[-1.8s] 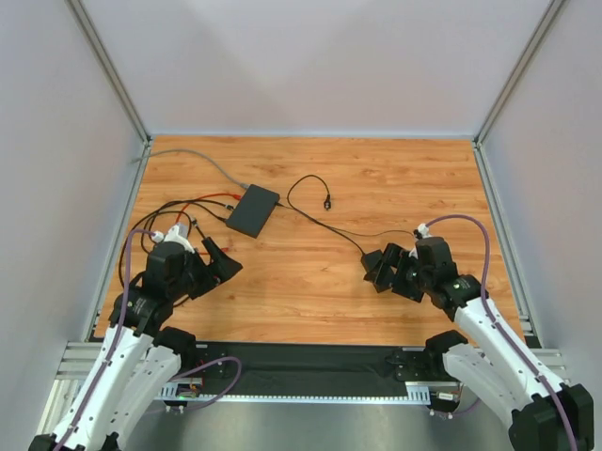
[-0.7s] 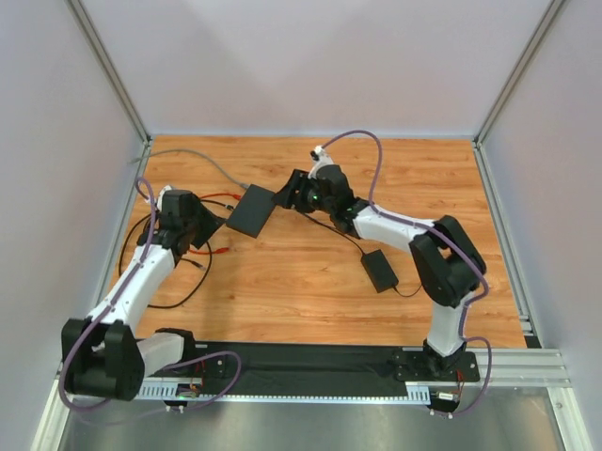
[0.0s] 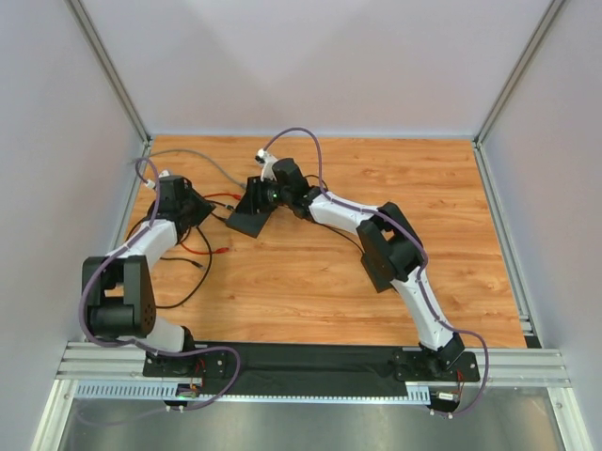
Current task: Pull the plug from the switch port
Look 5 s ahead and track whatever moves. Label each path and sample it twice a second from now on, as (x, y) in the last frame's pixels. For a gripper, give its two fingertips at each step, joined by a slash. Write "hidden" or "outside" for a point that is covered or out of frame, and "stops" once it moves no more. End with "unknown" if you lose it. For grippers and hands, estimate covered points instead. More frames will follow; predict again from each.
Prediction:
black network switch: (253, 210) (253, 210) (267, 215) (279, 219) stops
grey ethernet cable: (193, 158) (193, 158) (200, 165) (205, 172) stops
red ethernet cable: (202, 223) (202, 223) (214, 231) (227, 238) (231, 240) stops
black ethernet cable: (169, 248) (169, 248) (182, 258) (197, 268) (205, 272) stops
black ethernet cable: (177, 230) (177, 230) (187, 239) (199, 248) (205, 252) stops
robot's left gripper: (210, 211)/(214, 206) (226, 212)/(226, 212) (240, 215)/(240, 215) (262, 228)/(262, 228) (256, 221)/(256, 221) (248, 230)/(255, 224) (253, 240)/(257, 232) (256, 237)/(259, 229) stops
robot's right gripper: (237, 209)/(246, 207) (249, 214)/(260, 212) (260, 206)/(272, 205) (270, 194)/(282, 195) (274, 200)/(286, 200) (275, 202)/(287, 202) (274, 202)/(286, 202) (273, 203)/(285, 203) (272, 201)/(284, 201) (272, 202)/(284, 202) (257, 208)/(279, 201)

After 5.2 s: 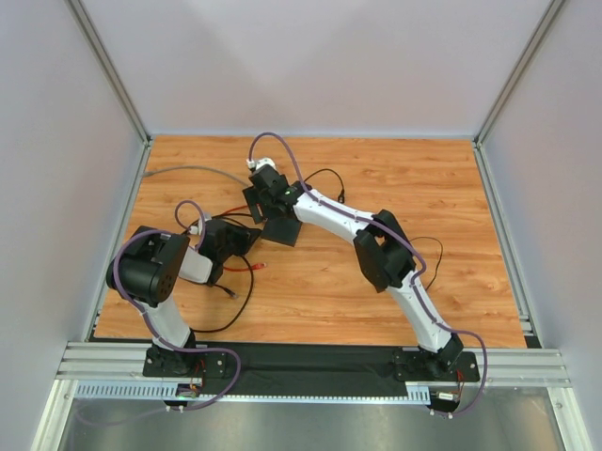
black ethernet cable: (206, 251) (206, 251) (205, 250) (204, 249) (203, 246) (202, 244) (201, 239) stops
robot's left gripper: (258, 233)/(259, 231) (258, 233)/(259, 231) (255, 232)/(255, 231) (251, 233)/(251, 231) (247, 229)/(248, 227) (241, 228)/(242, 227) (216, 219)/(217, 219) (200, 223)/(200, 223) (185, 244)/(194, 232) (190, 255)/(194, 248) (192, 255)/(192, 255)
robot's right gripper: (259, 215)/(281, 205) (265, 220)/(286, 210) (262, 222)/(284, 210) (258, 224)/(279, 211) (255, 227)/(274, 211) (252, 226)/(270, 210) stops

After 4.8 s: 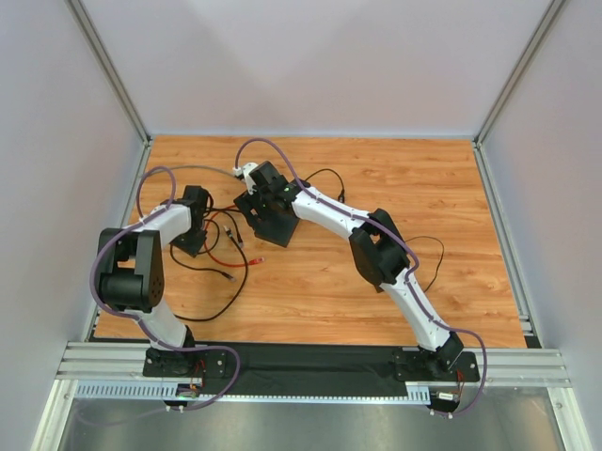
black ethernet cable: (197, 264) (196, 264) (190, 263) (183, 264) (178, 265) stops
black ethernet cable: (200, 239) (198, 240) (191, 241) (182, 246) (176, 250) stops
robot's left gripper: (192, 256)/(194, 253) (188, 252)/(188, 252) (168, 248)/(168, 248) (150, 251)/(150, 251) (141, 267)/(141, 267) (147, 266)/(149, 258) (174, 234)/(180, 223) (208, 216)/(229, 201) (237, 218)/(245, 212) (253, 225)/(259, 217) (255, 225)/(259, 216)
robot's right gripper: (250, 224)/(269, 209) (250, 224)/(269, 209) (250, 224)/(269, 209) (250, 225)/(270, 210) (250, 225)/(269, 210) (250, 225)/(269, 210) (249, 225)/(268, 210) (255, 229)/(275, 215) (275, 212)/(291, 207) (272, 211)/(287, 207) (271, 210)/(285, 207)

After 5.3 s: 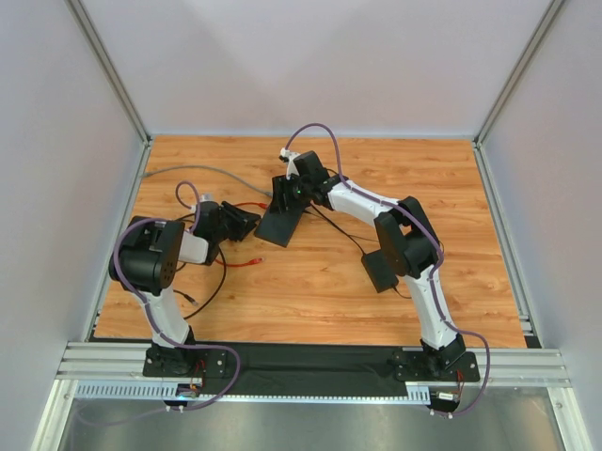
robot's right gripper: (271, 210)/(285, 207) (271, 211)/(285, 207) (271, 211)/(285, 207) (270, 210)/(284, 207) (268, 209)/(283, 206) (266, 210)/(281, 206) (263, 211)/(277, 207) (259, 212)/(278, 207) stops

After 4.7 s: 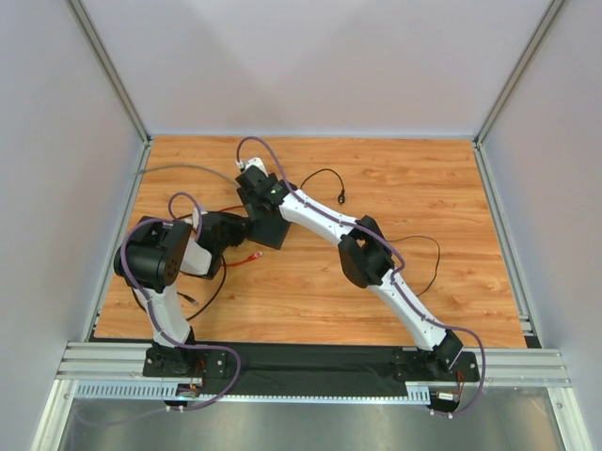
red ethernet cable: (226, 236) (226, 236) (224, 236) (223, 237) (223, 238) (222, 239) (222, 239) (221, 240) (220, 243) stops
robot's right gripper: (259, 212)/(278, 203) (257, 214)/(274, 203) (255, 216)/(271, 204) (254, 214)/(268, 203) (255, 216)/(269, 205) (255, 217)/(267, 207) (259, 217)/(269, 207) stops

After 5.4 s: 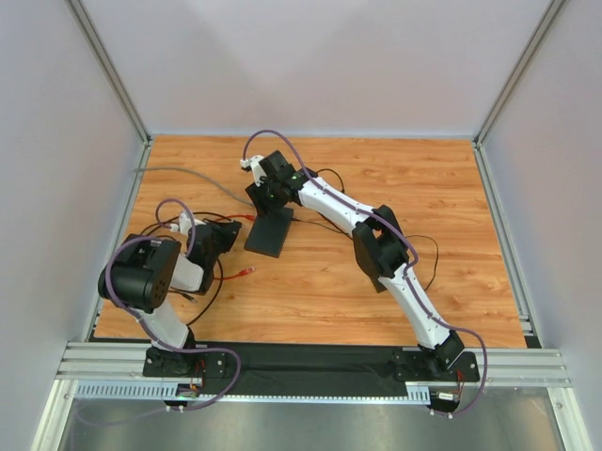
black ethernet cable: (171, 272) (161, 277) (153, 282) (153, 285) (154, 293) stops
black ethernet cable: (167, 249) (146, 245) (136, 256) (140, 261) stops
robot's left gripper: (238, 224)/(238, 223) (201, 209)/(201, 209) (192, 234)/(198, 226) (223, 222)/(228, 216) (246, 224)/(250, 217) (251, 221)/(254, 214) (252, 220)/(254, 217) (252, 218)/(252, 217) (244, 223)/(244, 223) (246, 225)/(248, 220) (251, 220)/(253, 215)

